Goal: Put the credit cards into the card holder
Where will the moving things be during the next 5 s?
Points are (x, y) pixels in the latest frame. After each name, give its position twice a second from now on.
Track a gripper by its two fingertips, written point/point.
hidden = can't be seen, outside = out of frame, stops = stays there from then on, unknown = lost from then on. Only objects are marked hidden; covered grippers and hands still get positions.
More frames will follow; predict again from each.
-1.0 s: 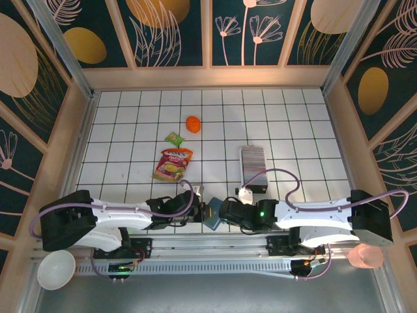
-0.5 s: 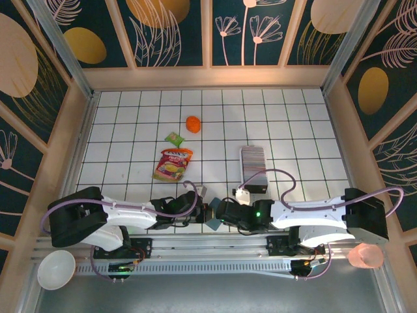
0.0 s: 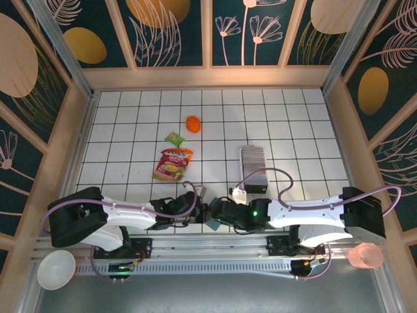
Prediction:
robot's right gripper: (219, 213)/(227, 215) (225, 216)/(229, 217) (227, 215)/(227, 215) (224, 202)/(224, 202) (218, 204)/(218, 204) (217, 205)/(217, 205) (215, 206)/(220, 207) (216, 206)/(220, 206) (217, 206)/(220, 207) (216, 211)/(216, 211) (216, 209)/(217, 210)

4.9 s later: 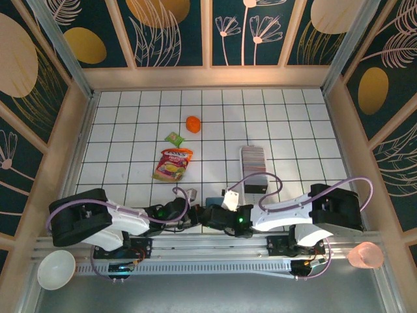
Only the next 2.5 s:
robot's left gripper: (209, 215)/(209, 215) (196, 194)/(202, 192) (150, 145)/(175, 141) (99, 155)/(122, 142) (100, 157)/(123, 148) (109, 146)/(131, 140)
robot's right gripper: (216, 211)/(217, 211) (214, 176)/(221, 177) (243, 133)/(254, 133) (288, 130)/(306, 132) (282, 145)/(298, 147) (280, 139)/(302, 142)

